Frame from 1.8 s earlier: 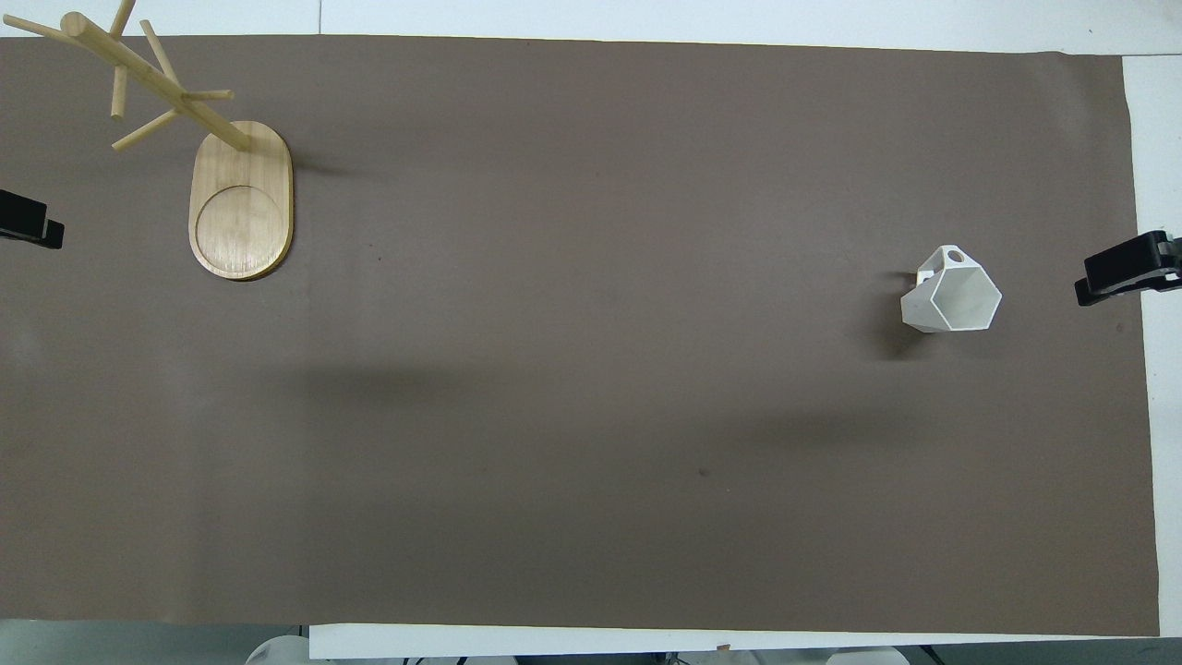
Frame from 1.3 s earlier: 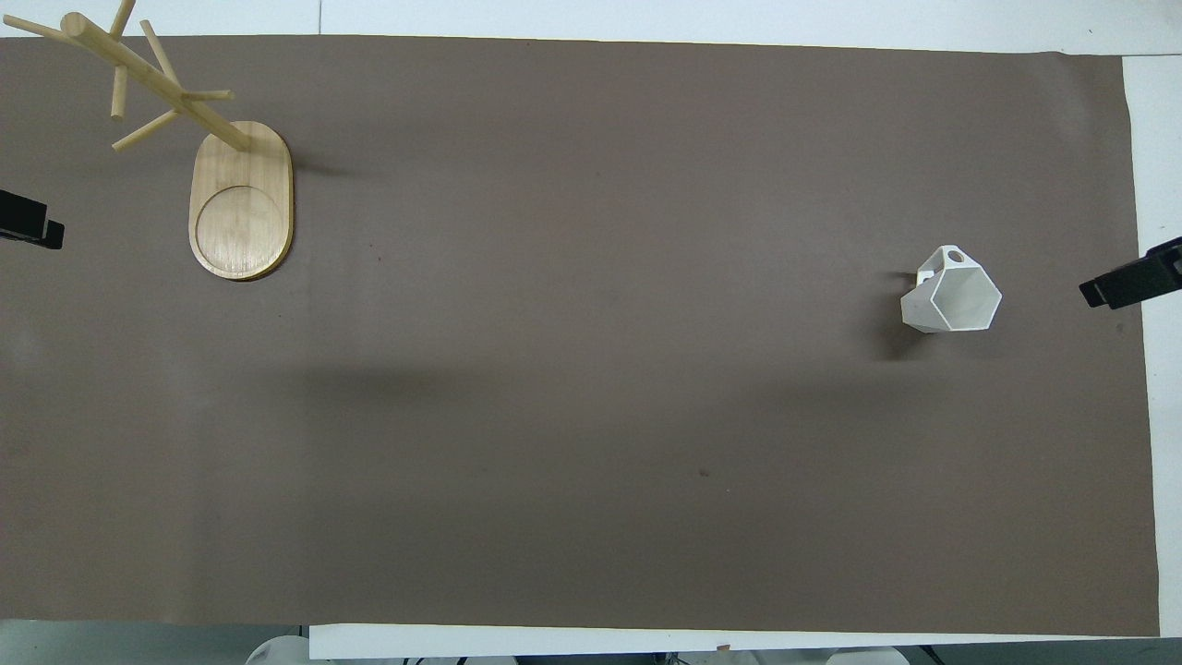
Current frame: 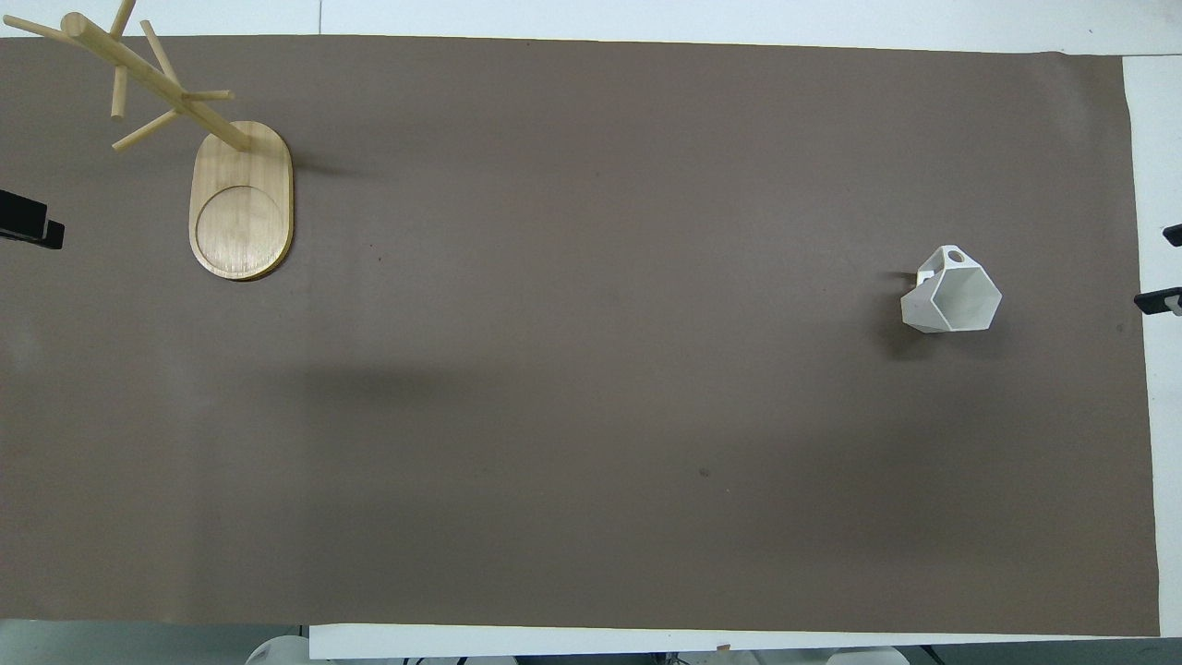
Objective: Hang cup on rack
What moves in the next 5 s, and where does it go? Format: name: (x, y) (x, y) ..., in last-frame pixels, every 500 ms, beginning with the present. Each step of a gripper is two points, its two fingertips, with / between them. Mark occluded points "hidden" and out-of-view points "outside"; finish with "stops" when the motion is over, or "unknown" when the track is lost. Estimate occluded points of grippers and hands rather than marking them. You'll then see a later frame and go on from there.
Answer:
white hexagonal cup: (953, 292) (953, 292) (953, 292) (953, 292) (953, 292) (953, 292) (953, 292) (934, 289) (802, 250) (553, 215) (436, 244)
robot's left gripper: (41, 233)/outside (41, 233)/outside (41, 234)/outside (41, 234)/outside (41, 234)/outside (41, 234)/outside (41, 234)/outside (41, 234)/outside (42, 233)/outside (129, 242)/(31, 227) (111, 226)/(9, 228)
robot's right gripper: (1173, 240)/(1140, 300) (1137, 276)/(1122, 313) (1090, 249)/(1088, 310) (994, 274)/(1001, 339) (984, 258)/(988, 326) (964, 264)/(968, 331) (937, 273)/(943, 338) (926, 280)/(931, 333) (805, 232)/(816, 289) (533, 198)/(527, 260) (452, 223)/(443, 289)

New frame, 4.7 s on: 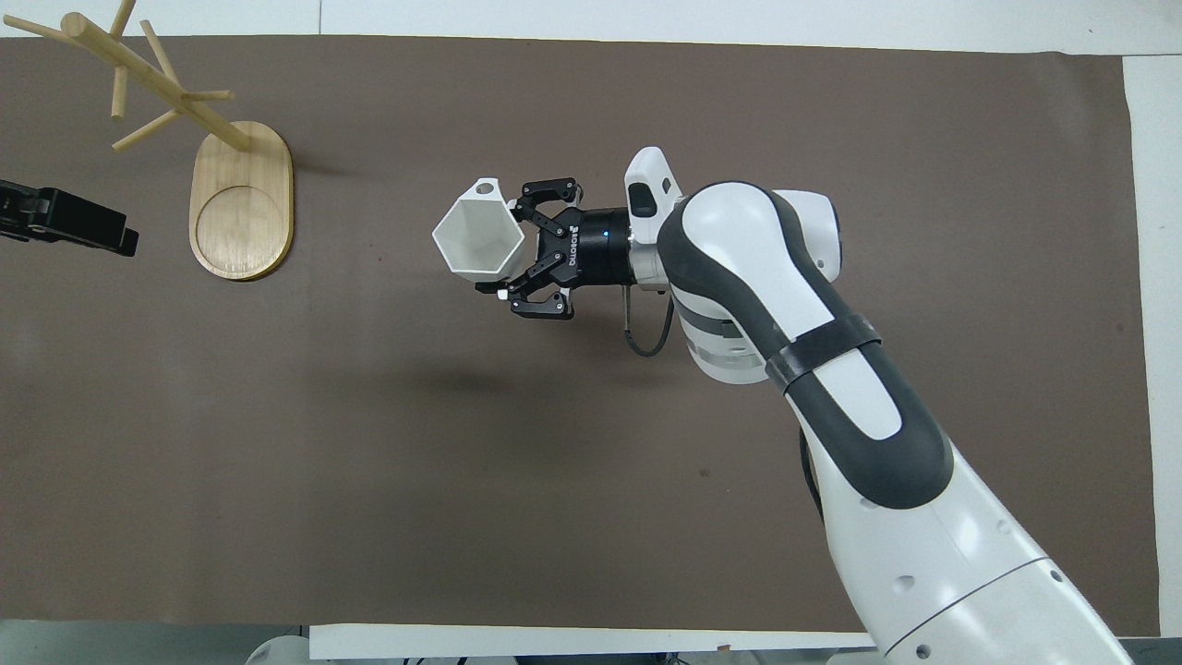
white hexagonal cup: (478, 233) (414, 249) (390, 273) (396, 271) (399, 270) (394, 264) (344, 223) (285, 168) (258, 135) (244, 123) (234, 124)
robot's left gripper: (116, 241)/(17, 227) (158, 213)/(59, 226) (321, 229)/(224, 249) (376, 272)/(295, 291) (358, 290)/(343, 294) (352, 286)/(348, 287) (307, 232)/(304, 234) (247, 201)/(245, 203) (234, 159)/(232, 162) (219, 148)/(217, 150) (195, 149)/(193, 153)
robot's right gripper: (482, 222)/(476, 284) (424, 237)/(414, 305) (401, 258)/(388, 325) (405, 253)/(392, 320) (404, 255)/(391, 322) (415, 238)/(396, 321) (658, 186)/(649, 265) (888, 160)/(874, 237) (1132, 184)/(1098, 267) (1171, 280)/(1078, 303) outside/(1095, 305)

